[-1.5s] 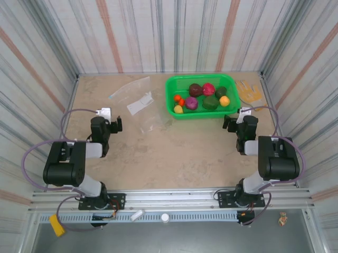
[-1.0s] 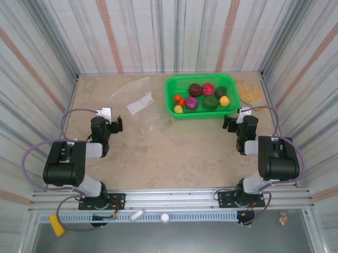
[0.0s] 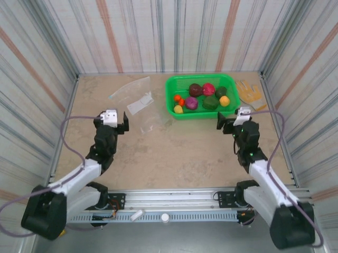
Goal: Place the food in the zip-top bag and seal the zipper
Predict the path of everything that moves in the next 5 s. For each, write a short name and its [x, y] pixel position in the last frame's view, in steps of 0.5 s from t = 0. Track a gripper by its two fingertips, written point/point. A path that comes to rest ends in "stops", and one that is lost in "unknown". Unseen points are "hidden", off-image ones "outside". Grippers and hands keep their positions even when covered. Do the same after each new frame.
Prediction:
clear zip-top bag: [140, 105] [140, 105] [140, 105] [141, 114] [142, 125] [140, 131] stops
robot's left gripper: [103, 113]/[124, 113] [110, 125]/[131, 129] [108, 122]/[125, 113] [138, 100]/[148, 90] [143, 128]/[154, 122] [120, 132]/[132, 125] [111, 116]/[122, 113] [124, 109]/[134, 100] [133, 115]/[137, 102] [135, 114]/[137, 102] [138, 111]/[139, 108]
robot's right gripper: [219, 113]/[238, 112] [202, 118]/[223, 111] [206, 114]/[227, 117] [202, 121]/[221, 124] [182, 124]/[199, 123] [172, 133]/[186, 129] [178, 134]/[193, 129] [182, 133]/[198, 129] [181, 137]/[196, 133] [178, 141]/[193, 138] [178, 141]/[193, 137]

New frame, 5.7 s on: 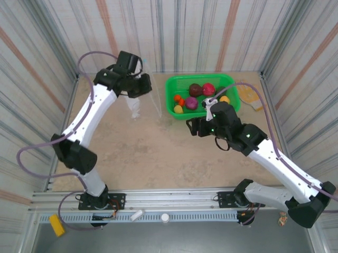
clear zip-top bag: [143, 93] [153, 119] [151, 132] [144, 129] [139, 125] [139, 134] [133, 145] [135, 155] [146, 144] [151, 137] [154, 131]
green plastic basket: [202, 96] [202, 96] [202, 96] [202, 96] [202, 96] [202, 98] [203, 111] [204, 116] stops
purple cabbage: [191, 103] [191, 103] [191, 103] hidden hidden [191, 105] [191, 116] [189, 131] [189, 131] [190, 132] [191, 133]
pair of small tomatoes: [179, 100] [179, 100] [179, 100] [179, 100] [179, 100] [179, 102] [180, 114] [180, 119] stops
yellow lemon: [178, 110] [178, 110] [178, 110] [178, 110] [178, 110] [178, 112] [178, 125] [177, 130] [177, 130] [177, 131] [177, 133]
dark red apple: [195, 90] [195, 90] [195, 90] [195, 90] hidden [196, 93] [197, 104] [198, 110] stops
bright red fruit: [208, 89] [208, 89] [208, 89] [208, 89] [208, 89] hidden hidden [213, 110] hidden hidden hidden
large green vegetable: [210, 103] hidden hidden [210, 103] hidden hidden hidden hidden [212, 124] stops
dark green avocado: [221, 92] [221, 92] [221, 92] [221, 92] [221, 92] hidden hidden [224, 112] hidden hidden hidden
robot's left gripper: [150, 89]/[150, 89] [162, 120]/[162, 120] [153, 131]/[153, 131] [154, 127]/[155, 127] [147, 117]/[147, 117] [153, 128]/[153, 128] [143, 139]/[143, 139] [146, 147]/[146, 147] [156, 135]/[157, 135] [167, 127]/[167, 127] [164, 120]/[164, 120]
robot's right gripper: [188, 122]/[204, 119] [172, 125]/[185, 123] [175, 126]/[179, 126] [177, 121]/[178, 121] [186, 95]/[193, 96] [202, 110]/[206, 110] [203, 128]/[203, 128] [195, 134]/[203, 134] [185, 126]/[203, 127] [185, 125]/[198, 127] [188, 125]/[199, 127]

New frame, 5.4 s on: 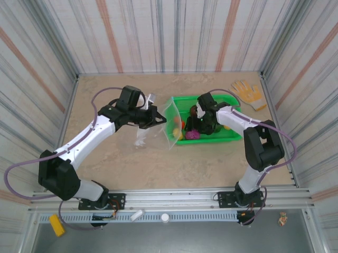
clear zip-top bag: [156, 126] [156, 126] [157, 123] [161, 118] [162, 117] [157, 115] [154, 112] [152, 114] stops
purple cabbage: [192, 134] [193, 133] [182, 103] [174, 115] [167, 117] [148, 134] [152, 136] [150, 136] stops
pair of small tomatoes: [179, 122] [178, 122] [179, 122] [179, 122] [179, 122] [179, 122] [179, 122] [179, 122] [181, 119] [186, 112] [188, 106]
robot's left gripper: [165, 121]/[166, 121] [163, 121]/[164, 121] [163, 117]/[163, 117] [162, 111]/[162, 111] [162, 106]/[162, 106] [154, 104]/[154, 104] [146, 104]/[147, 104] [147, 108]/[147, 108] stops
robot's right gripper: [185, 130]/[198, 132] [189, 128]/[198, 130] [180, 101]/[189, 100] [170, 114]/[179, 111] [165, 111]/[179, 106] [165, 101]/[179, 97] [180, 110]/[193, 110] [178, 123]/[187, 124] [179, 124]/[185, 125] [183, 122]/[186, 123] [195, 110]/[199, 110]

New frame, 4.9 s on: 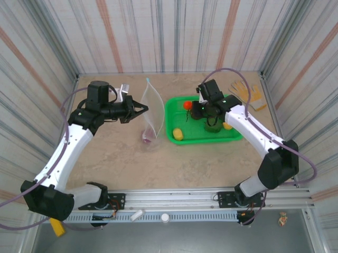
clear zip-top bag: [152, 114] [153, 116] [155, 117] [157, 118] [160, 117] [160, 118] [158, 117] [156, 117] [154, 116] stops
pair of small tomatoes: [191, 106] [180, 106] [169, 106] [161, 106] [166, 108] [152, 143] [152, 144] stops
yellow lemon: [178, 134] [178, 134] [178, 134] [178, 134] [178, 134] [178, 134] [178, 135] [179, 135] [179, 135] [184, 123] [189, 112]
robot's left gripper: [147, 109]/[147, 109] [155, 112]/[155, 112] [156, 109]/[156, 109] [156, 108]/[156, 108] [155, 105]/[155, 105] [154, 106]/[155, 106] [151, 105]/[151, 105] [151, 106]/[151, 105] [148, 106]/[148, 106] stops
robot's right gripper: [192, 111]/[196, 111] [186, 95]/[191, 93] [168, 107]/[172, 105] [164, 112]/[168, 110] [170, 112]/[174, 111] [167, 113]/[176, 110] [187, 98]/[195, 97] [183, 125]/[194, 125] [174, 138]/[184, 138] [180, 131]/[187, 130] [187, 118]/[194, 118]

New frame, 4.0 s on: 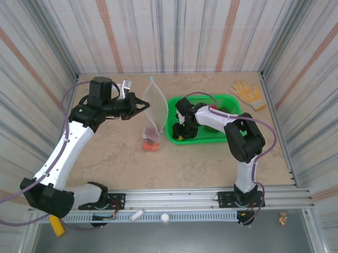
yellow lemon: [179, 135] [184, 123] [189, 112] [177, 107] [165, 103] [159, 118] [154, 138] [153, 145] stops
robot's right gripper: [174, 138]/[184, 138] [179, 131]/[186, 131] [187, 118]/[193, 118] [173, 100]/[180, 97] [160, 110]/[167, 107] [163, 116]/[176, 109] [163, 116]/[175, 109] [187, 92]/[200, 90] [197, 108]/[209, 109] [194, 114]/[207, 114] [192, 112]/[205, 113]

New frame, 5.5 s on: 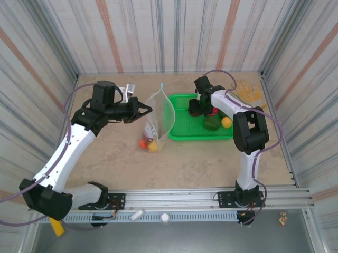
dark red apple: [195, 110] [192, 115] [190, 120] [188, 118] [189, 118] [187, 117] [195, 87] [182, 99] [171, 109] [170, 110] [153, 136]
robot's left gripper: [151, 110]/[151, 110] [151, 110]/[151, 110] [151, 110]/[151, 110] [151, 111]/[151, 110] [151, 111]/[151, 110] [150, 110]/[151, 110] [152, 111]/[152, 111] [155, 110]/[155, 110] [155, 104]/[155, 104] stops
robot's right gripper: [191, 111]/[203, 111] [191, 110]/[202, 110] [187, 121]/[198, 120] [183, 124]/[198, 122] [181, 118]/[196, 117] [182, 116]/[193, 115] [189, 91]/[202, 90] [164, 105]/[175, 100] [167, 113]/[180, 108] stops

